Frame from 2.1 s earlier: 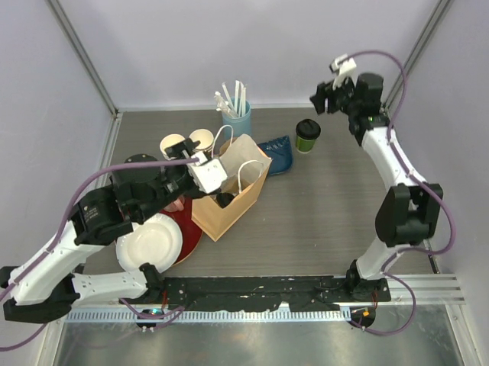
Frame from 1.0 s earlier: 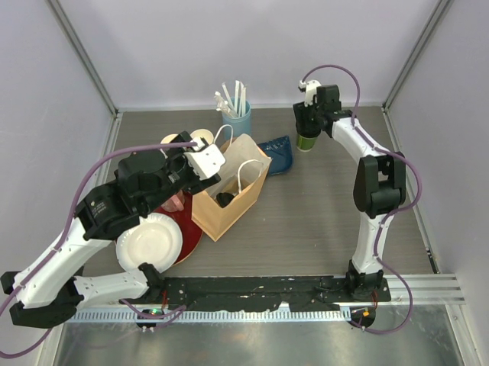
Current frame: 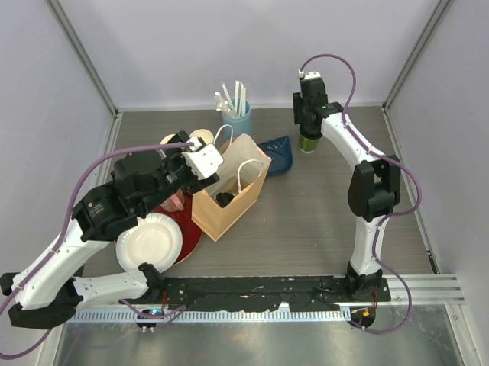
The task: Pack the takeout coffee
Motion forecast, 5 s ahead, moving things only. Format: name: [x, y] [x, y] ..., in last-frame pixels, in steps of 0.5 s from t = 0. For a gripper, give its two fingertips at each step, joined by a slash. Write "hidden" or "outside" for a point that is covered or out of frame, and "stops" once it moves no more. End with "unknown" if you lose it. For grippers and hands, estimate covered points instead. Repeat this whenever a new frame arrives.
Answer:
green coffee cup with black lid: [309, 136] [309, 136] [312, 134] [315, 136] [317, 125] [321, 112] [323, 111] [323, 113] [320, 114] [309, 122] [292, 146]
brown paper bag: [230, 188] [230, 188] [230, 188] [230, 188] [230, 188] [230, 188] [230, 188] [231, 188] [237, 193] [247, 202] [249, 204]
black-lidded coffee cup: [225, 203] [225, 203] [225, 203] [225, 203] [225, 203] [225, 203] [225, 203] [225, 203] [231, 208] [239, 216] [242, 218]
robot's left gripper: [196, 140]/[213, 163] [194, 140]/[211, 163] [192, 139]/[210, 163] [192, 140]/[210, 163] [188, 130]/[212, 148] [198, 148]/[219, 162] [201, 164]/[216, 176] [210, 173]/[214, 176] [218, 179]/[218, 179] [227, 185]/[227, 185] [231, 188]/[231, 188]
robot's right gripper: [301, 118]/[313, 116] [302, 119]/[310, 119] [305, 122]/[307, 122] [307, 126]/[309, 126] [308, 113]/[310, 113] [317, 97]/[319, 97] [315, 105]/[317, 105] [317, 106]/[319, 105] [316, 108]/[318, 108] [303, 113]/[305, 112] [290, 132]/[291, 131]

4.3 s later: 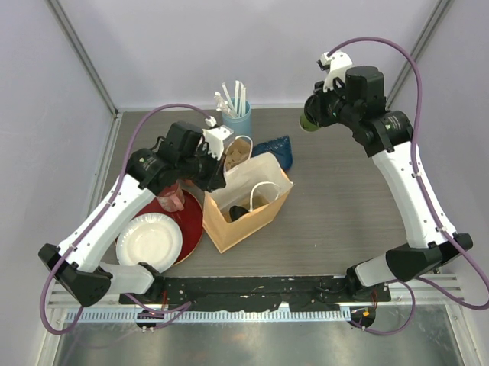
green coffee cup with black lid: [315, 115] [297, 138] [280, 162] [265, 182] [263, 190] [262, 190] [258, 189] [264, 187] [264, 199] stops
brown paper bag: [246, 201] [248, 204] [251, 206] [253, 208] [254, 209] [253, 207] stops
robot's right gripper: [309, 109]/[311, 109] [293, 123]/[294, 122] [279, 156]/[280, 154] [261, 179]/[261, 177] [259, 187]/[260, 185] [257, 193]/[258, 191] [254, 190]/[255, 188] [260, 183]/[260, 182] [262, 197]/[263, 196] [262, 200]/[262, 199] [259, 202]/[264, 194]

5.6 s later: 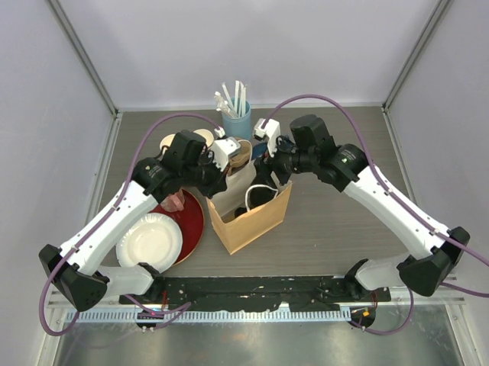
robot's left gripper: [226, 187]/[226, 187] [226, 187]/[226, 187] [226, 187]/[226, 187] [225, 187]/[227, 189] [221, 181]/[230, 191] [218, 176]/[232, 194] [212, 168]/[229, 189] [192, 163]/[212, 183] [167, 162]/[188, 170] [170, 153]/[189, 156] [169, 161]/[188, 163]
robot's right gripper: [252, 184]/[261, 168] [253, 163]/[265, 144] [269, 134]/[289, 120] [269, 134]/[290, 121] [265, 139]/[285, 126] [262, 141]/[281, 127] [258, 141]/[276, 126] [254, 137]/[273, 123] [262, 115]/[277, 107] [250, 88]/[262, 84] [243, 101]/[253, 98]

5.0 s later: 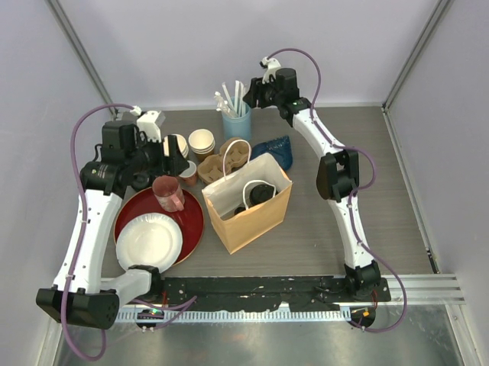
robot's right gripper: [242, 100]/[252, 97] [243, 97]/[243, 97] [241, 98]/[247, 96] [241, 92]/[250, 89] [242, 95]/[243, 94] [245, 90]/[245, 90] [244, 91]/[244, 91] [243, 83]/[252, 80] [244, 89]/[245, 88] [245, 91]/[248, 90] [246, 92]/[249, 92]

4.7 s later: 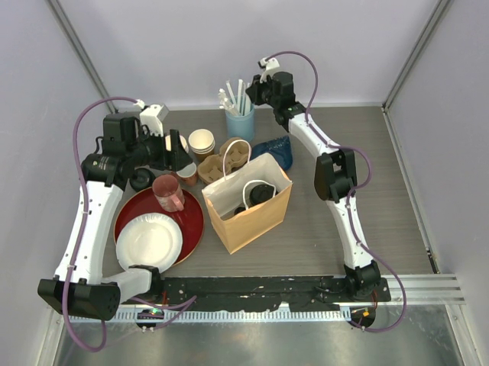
white wrapped straw: [245, 108] [246, 108] [246, 105] [248, 93] [249, 81] [249, 69] [234, 73] [210, 110] [192, 150] [198, 146] [204, 143]
white wrapped straw: [243, 108] [244, 108] [245, 105] [246, 93] [247, 80] [247, 68] [232, 72] [207, 108] [186, 149] [181, 149] [175, 150]
white wrapped straw: [235, 113] [235, 113] [236, 114] [233, 118] [233, 123] [244, 138] [251, 146] stops
robot's left gripper: [174, 156]/[191, 159] [174, 156]/[191, 159] [174, 156]/[192, 159] [174, 156]/[192, 159] [174, 155]/[191, 158] [174, 155]/[191, 158] [170, 136]/[188, 142] [170, 133]/[188, 151] [178, 137]/[189, 151] [189, 146]/[190, 147] [180, 142]/[180, 143]
robot's right gripper: [245, 92]/[248, 91] [247, 90]/[248, 89] [247, 91]/[248, 91] [247, 70]/[248, 70] [249, 60]/[250, 60] [250, 55]/[251, 55] [250, 33]/[251, 31] [195, 108]/[195, 106] [184, 127]/[184, 126] [183, 130]/[183, 129] [191, 123]/[191, 121]

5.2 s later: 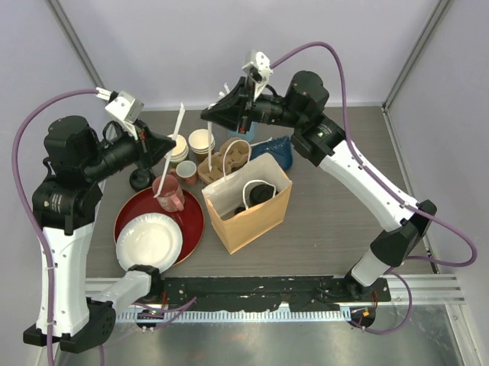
white wrapped straw: [210, 138] [232, 146] [254, 154] [264, 160] stops
white wrapped straw: [170, 150] [170, 153] [170, 155] [190, 146] [220, 144] [236, 146] [243, 144] [252, 152] [250, 174] [250, 181] [251, 185]
robot's left gripper: [175, 141]/[175, 141] [171, 144]/[171, 144] [174, 146]/[174, 146] [186, 142]/[186, 142] [234, 137]/[234, 137] [243, 139]/[243, 139] [237, 134]/[248, 147] [222, 129]/[239, 145] [219, 129]/[237, 145] [213, 128]/[232, 144] [151, 159]/[177, 170]
robot's right gripper: [202, 114]/[202, 113] [238, 96]/[238, 94] [256, 117]/[257, 116] [259, 130]/[276, 117] [263, 127]/[279, 112] [245, 120]/[247, 116] [250, 114]/[250, 114] [257, 127]/[257, 127] [245, 149]/[255, 143] [265, 132]/[281, 119] [298, 119]/[325, 115]

